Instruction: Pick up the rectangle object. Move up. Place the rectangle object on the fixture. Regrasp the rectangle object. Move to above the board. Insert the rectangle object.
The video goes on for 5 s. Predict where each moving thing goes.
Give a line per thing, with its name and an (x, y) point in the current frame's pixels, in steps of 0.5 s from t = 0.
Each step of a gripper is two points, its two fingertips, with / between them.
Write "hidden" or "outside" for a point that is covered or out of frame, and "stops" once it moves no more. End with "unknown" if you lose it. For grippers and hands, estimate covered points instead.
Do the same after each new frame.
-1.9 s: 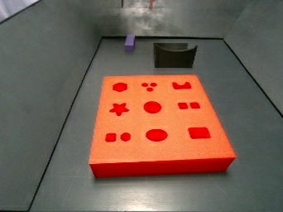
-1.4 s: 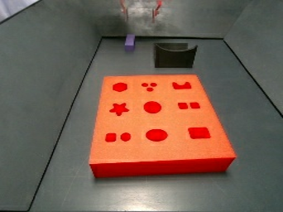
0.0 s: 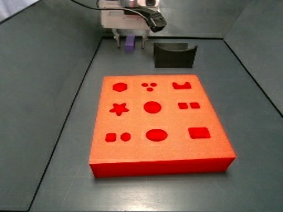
purple rectangular block: (130, 43) (130, 42) (131, 42) (133, 41) (133, 31) (134, 20) (136, 12) (138, 5) (149, 10) (165, 20) (178, 19)
gripper: (142, 47)/(121, 46) (137, 47)/(127, 47) (138, 46)/(129, 46) (139, 46)/(129, 46) (139, 35)/(129, 35) (140, 23)/(129, 23) (140, 8)/(129, 8) outside (156, 16)/(143, 16) (172, 26)/(158, 26) (187, 21)/(173, 22)

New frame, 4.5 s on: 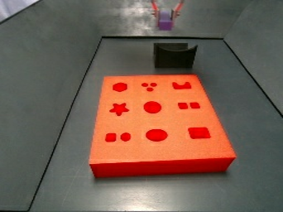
purple rectangular block: (165, 20) (178, 19) (179, 3) (178, 7) (176, 20) (175, 42) (175, 48) stops
gripper: (172, 26)/(158, 26) (187, 21)/(173, 22) (188, 7)/(174, 8) (188, 5)/(174, 6) (185, 23)/(172, 23) (183, 45)/(171, 44) (183, 51)/(171, 50) (192, 45)/(165, 44) (197, 23)/(168, 23) (203, 7)/(170, 5) (203, 2)/outside

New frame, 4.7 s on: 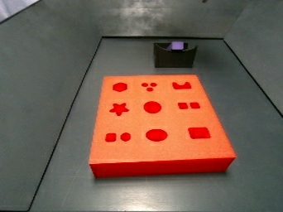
purple rectangular block: (175, 49) (175, 49) (175, 49) (175, 49) (175, 49) (175, 49) (175, 49) (175, 49) (175, 49) (181, 31) (186, 9)
gripper: (204, 1)/outside (203, 3)/outside (201, 2)/outside outside outside outside (191, 17)/(162, 16) (187, 37)/(161, 37) (182, 47)/(167, 47) (186, 35)/(174, 36) (195, 3)/(180, 5)

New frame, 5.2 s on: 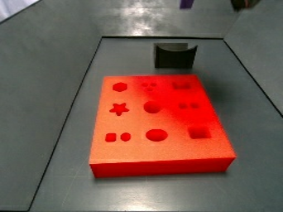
purple rectangular block: (187, 1) hidden hidden hidden hidden hidden (141, 4) (159, 21) (188, 50) (199, 74) (209, 98)
gripper: outside outside outside outside outside outside outside outside (201, 41)/(175, 41) (217, 81)/(192, 83) (228, 97)/(204, 100)

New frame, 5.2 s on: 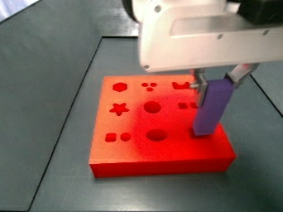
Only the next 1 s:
purple rectangular block: (213, 107) (208, 110) (203, 122)
gripper: (223, 100)/(199, 102) (218, 103)/(194, 106) (213, 114)/(191, 116)

